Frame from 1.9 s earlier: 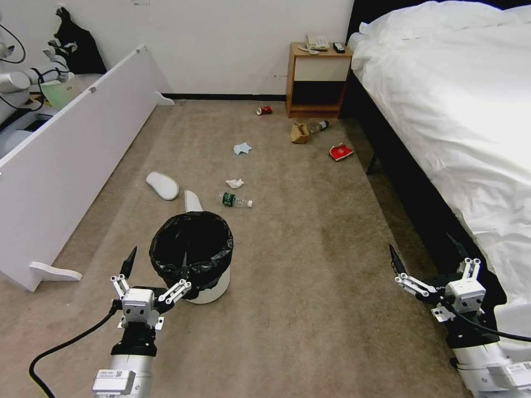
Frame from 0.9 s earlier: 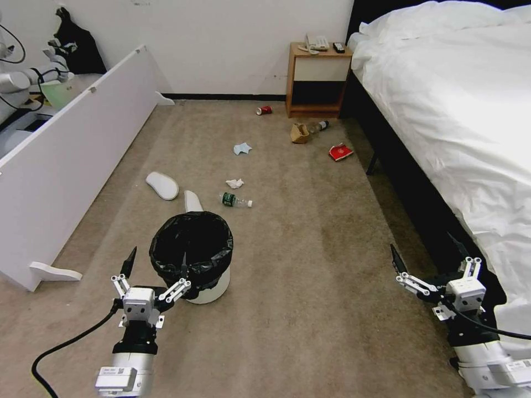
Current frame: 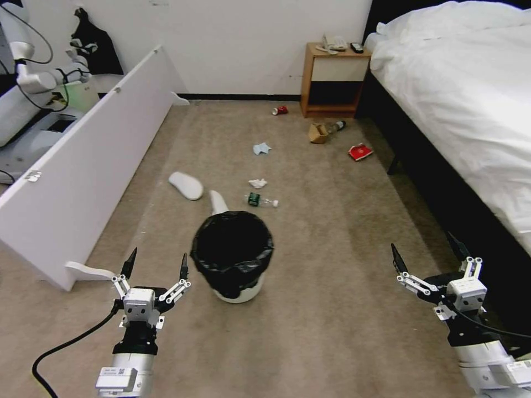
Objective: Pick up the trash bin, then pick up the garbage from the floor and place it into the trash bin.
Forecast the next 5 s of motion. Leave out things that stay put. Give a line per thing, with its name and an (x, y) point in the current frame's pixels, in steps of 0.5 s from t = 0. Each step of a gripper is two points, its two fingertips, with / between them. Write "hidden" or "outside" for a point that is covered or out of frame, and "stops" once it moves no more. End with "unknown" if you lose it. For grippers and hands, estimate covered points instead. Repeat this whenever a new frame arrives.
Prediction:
trash bin with black liner: (232, 255) (252, 255) (252, 255) (252, 261) (251, 276) (251, 307) (251, 313) stops
white slipper: (221, 208) (234, 208) (234, 208) (233, 212) (231, 221) (232, 239) stops
robot's left gripper: (135, 254)/(186, 258) (136, 255)/(186, 259) (137, 255)/(187, 259) (139, 255)/(188, 260) (139, 255)/(189, 260) (139, 255)/(189, 260) (142, 270)/(189, 274) (140, 276)/(183, 273) (159, 276)/(199, 271) (172, 274)/(211, 268) (181, 268)/(218, 262)
robot's right gripper: (448, 235)/(394, 248) (448, 234)/(395, 247) (447, 235)/(394, 248) (449, 235)/(395, 247) (451, 235)/(397, 247) (450, 235)/(396, 248) (448, 237)/(395, 249) (442, 242)/(390, 255) (442, 250)/(391, 262) (439, 256)/(389, 267) (448, 259)/(395, 267)

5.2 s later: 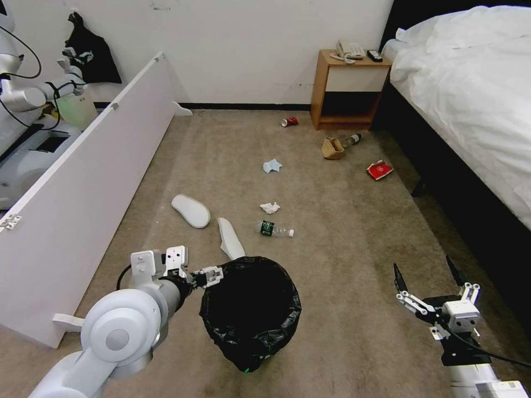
trash bin with black liner: (251, 313) (251, 313) (251, 313) (251, 313) (250, 313) (250, 311) (251, 306) (251, 300) (232, 288) (213, 275) (208, 276)
robot's left gripper: (187, 275)/(224, 269) (193, 293)/(229, 287) (187, 303)/(221, 293) (197, 307)/(230, 297) (206, 306)/(233, 299) (213, 305)/(221, 302) (217, 305)/(217, 305) (212, 294)/(213, 294) (185, 262)/(185, 261) (170, 264)/(171, 264) (163, 266)/(164, 266)
robot's right gripper: (448, 261)/(396, 268) (444, 264)/(393, 270) (438, 266)/(389, 273) (436, 269)/(388, 275) (439, 269)/(391, 275) (442, 270)/(393, 275) (444, 267)/(395, 273) (445, 266)/(396, 271) (449, 256)/(398, 263) (451, 245)/(400, 254) (453, 240)/(402, 249)

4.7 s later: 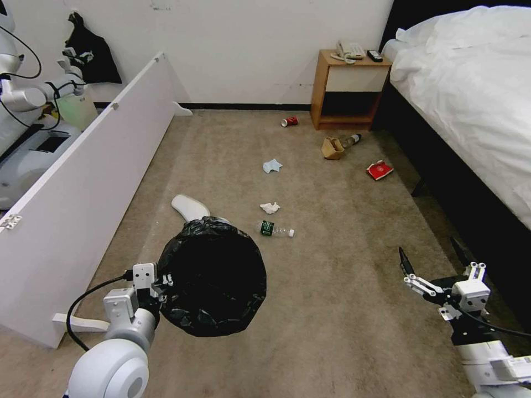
trash bin with black liner: (212, 277) (206, 276) (202, 266) (202, 268) (202, 269) stops
white slipper: (232, 241) (232, 241) hidden hidden (232, 241) (232, 241) (232, 241) (242, 240) (248, 239) (250, 239) (256, 239)
robot's left gripper: (168, 266)/(168, 266) (161, 266)/(162, 266) (156, 256)/(157, 256) (156, 255)/(156, 255) (159, 259)/(159, 259) (158, 259)/(158, 259) (160, 260)/(160, 260) stops
robot's right gripper: (453, 241)/(402, 251) (450, 241)/(400, 250) (445, 249)/(396, 258) (439, 252)/(391, 260) (439, 253)/(390, 261) (437, 253)/(388, 262) (437, 253)/(388, 262) (435, 253)/(387, 262) stops

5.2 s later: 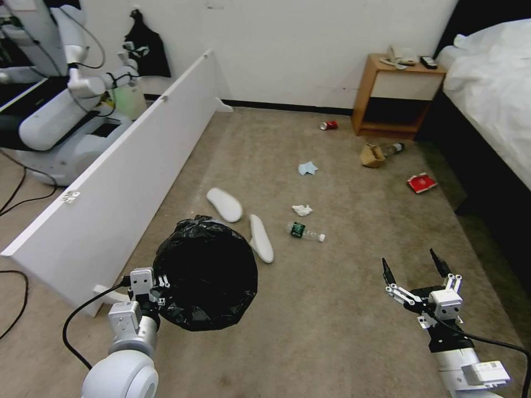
white slipper: (261, 239) (269, 239) (277, 239) (279, 239) (279, 239) (280, 242) (281, 248) (281, 253) (281, 260) (282, 268) (283, 277)

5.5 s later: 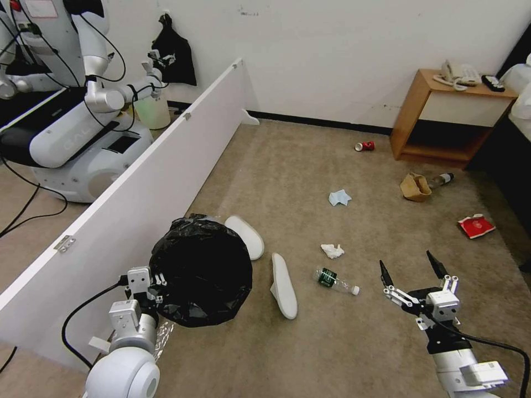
trash bin with black liner: (201, 270) (201, 270) (201, 270) (201, 270) (198, 270) (197, 281) (192, 296) (187, 305) (183, 309) (179, 311) (176, 310)
white slipper: (284, 286) (286, 300) (287, 313) (289, 323) stops
robot's left gripper: (156, 262)/(157, 262) (156, 262)/(157, 262) (156, 262)/(157, 262) (156, 262)/(157, 262) (154, 262)/(154, 262) (152, 268)/(153, 268) (151, 275)/(151, 275) (141, 295)/(142, 295) (136, 298)/(137, 298) (134, 304)/(135, 304) (130, 307)/(130, 307)
robot's right gripper: (429, 255)/(382, 264) (428, 255)/(382, 264) (428, 256)/(382, 264) (426, 256)/(380, 264) (412, 259)/(369, 269) (399, 257)/(361, 272) (385, 255)/(353, 271) (357, 254)/(327, 266) (339, 255)/(310, 266) (300, 271)/(271, 278) (292, 287)/(264, 293)

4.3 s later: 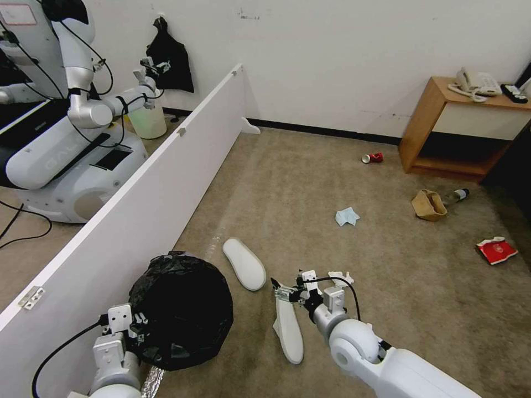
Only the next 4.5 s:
trash bin with black liner: (180, 311) (177, 310) (174, 308) (172, 303) (171, 298) (173, 299) (174, 300) (174, 301) (176, 301) (178, 303)
white slipper: (289, 323) (289, 323) (289, 323) (289, 323) (289, 323) (292, 323) (295, 321) (298, 318) (301, 318) (309, 320)
robot's right gripper: (307, 264)/(278, 273) (296, 281)/(267, 287) (286, 299)/(257, 308) (287, 311)/(259, 321) (294, 316)/(266, 325) (309, 318)/(280, 326) (314, 318)/(286, 324) (311, 308)/(286, 315) (307, 312)/(296, 314) (309, 316)/(308, 316)

